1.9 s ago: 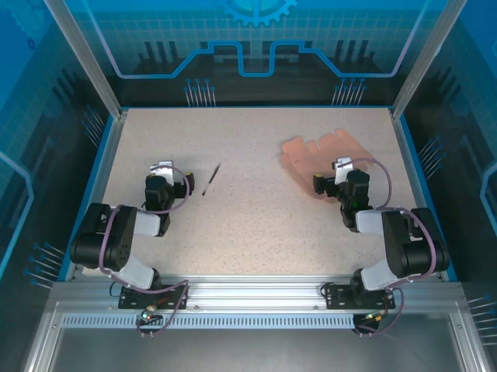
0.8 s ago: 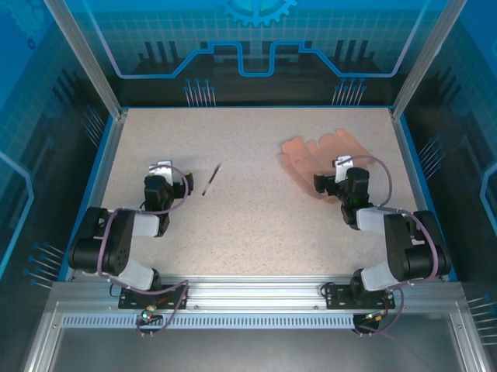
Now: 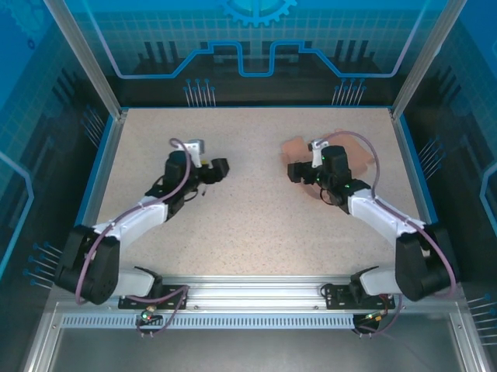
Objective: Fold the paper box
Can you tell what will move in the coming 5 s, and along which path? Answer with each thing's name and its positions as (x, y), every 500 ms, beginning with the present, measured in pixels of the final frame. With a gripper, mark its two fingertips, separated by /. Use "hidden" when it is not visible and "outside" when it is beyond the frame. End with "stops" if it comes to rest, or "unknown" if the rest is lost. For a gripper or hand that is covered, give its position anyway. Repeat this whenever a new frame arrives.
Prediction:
salmon paper box blank: (326, 164) (326, 164) (326, 164) (327, 164) (329, 164) (322, 157) (286, 137) (266, 151) (260, 163) (262, 170) (264, 162)
robot's left gripper: (206, 162)/(225, 161) (258, 170)/(273, 171) (280, 171)/(291, 170) (285, 174)/(295, 173) (288, 173)/(294, 172) (293, 168)/(293, 168) (259, 127)/(259, 127) (240, 141)/(240, 141) (236, 149)/(236, 149) (238, 152)/(238, 152) (215, 138)/(229, 156)
robot's right gripper: (293, 166)/(315, 162) (305, 167)/(325, 167) (313, 168)/(334, 169) (314, 170)/(336, 171) (314, 170)/(336, 171) (313, 170)/(334, 171) (290, 142)/(312, 133) (287, 138)/(305, 114) (274, 150)/(281, 122) (271, 149)/(272, 145) (287, 146)/(288, 145)

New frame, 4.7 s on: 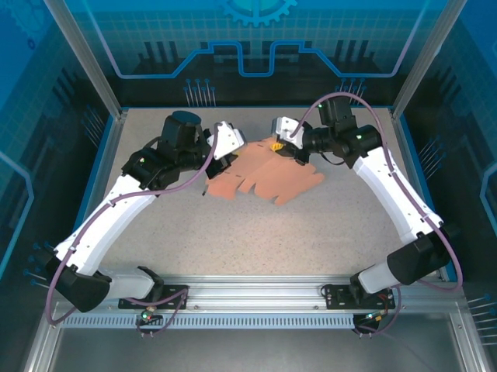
salmon paper box blank: (262, 171) (265, 158) (267, 144) (266, 141) (264, 138) (259, 150) (258, 169) (260, 175) stops
robot's left gripper: (238, 150)/(238, 151) (201, 138)/(220, 155) (201, 131)/(219, 141) (220, 122)/(225, 127) (225, 122)/(225, 123) (223, 140)/(223, 140) (234, 162)/(234, 162) (234, 162)/(234, 163) (234, 162)/(234, 163) (234, 159)/(234, 159) (231, 154)/(231, 154)
robot's right gripper: (272, 147)/(272, 146) (296, 141)/(296, 140) (300, 131)/(301, 130) (300, 128)/(300, 128) (299, 126)/(300, 125) (308, 134)/(323, 121) (283, 138)/(288, 116) (282, 154)/(282, 136) (282, 149)/(282, 142) (282, 145)/(282, 143) (274, 142)/(274, 140)

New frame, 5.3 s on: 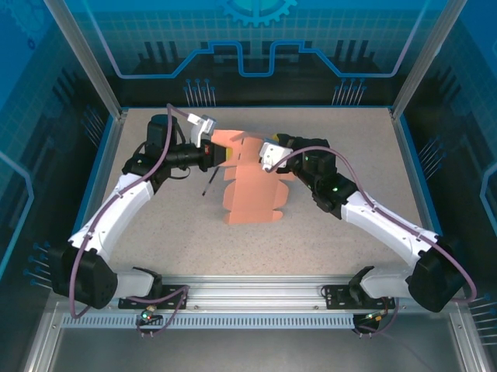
salmon paper box blank: (259, 174) (260, 171) (262, 176) (266, 184) (272, 191) (274, 193) (275, 193) (276, 193) (275, 194) stops
robot's left gripper: (231, 151)/(231, 151) (232, 149)/(232, 149) (233, 150)/(234, 151) (221, 142)/(231, 145) (253, 175)/(262, 178) (271, 196)/(279, 200) stops
robot's right gripper: (273, 138)/(274, 137) (276, 138)/(277, 137) (279, 152)/(279, 152) (289, 158)/(289, 158) (298, 169)/(298, 169) (302, 171)/(302, 171) (302, 172)/(302, 172) (302, 171)/(303, 170) (287, 175)/(288, 174) (283, 177)/(284, 176) (288, 173)/(289, 172)

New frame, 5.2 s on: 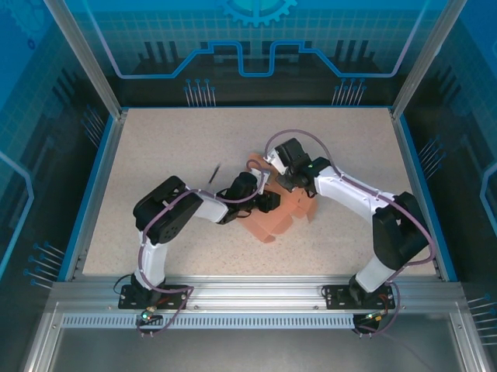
robot's left gripper: (274, 197)/(280, 199) (265, 199)/(272, 201) (250, 188)/(258, 189) (248, 177)/(258, 179) (247, 179)/(257, 181) (247, 184)/(258, 187) (258, 188)/(268, 191) (264, 191)/(274, 195) (263, 188)/(273, 192) (246, 164)/(257, 168) (254, 159)/(264, 162)

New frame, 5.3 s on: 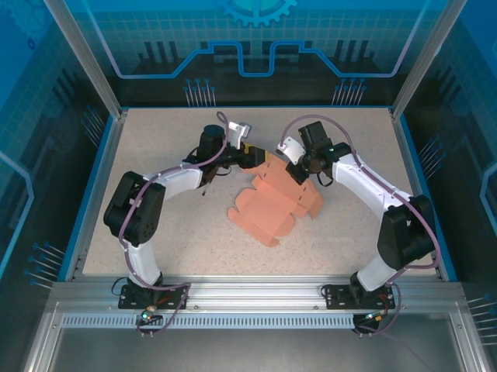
robot's left gripper: (258, 150)/(268, 154) (262, 159)/(269, 162) (270, 163)/(277, 167) (268, 165)/(275, 168) (242, 160)/(251, 162) (222, 162)/(234, 162) (225, 161)/(236, 161) (233, 163)/(243, 163) (242, 168)/(251, 169) (248, 175)/(256, 177) (249, 178)/(257, 181)

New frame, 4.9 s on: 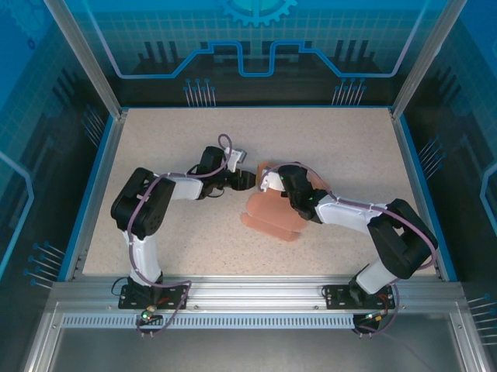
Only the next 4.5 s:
robot's left gripper: (248, 177)/(257, 179) (251, 181)/(259, 184) (253, 182)/(261, 187) (254, 180)/(262, 186) (236, 172)/(245, 175) (240, 173)/(248, 175) (249, 177)/(257, 181) (254, 179)/(262, 184) (258, 178)/(266, 184) (259, 177)/(269, 183)

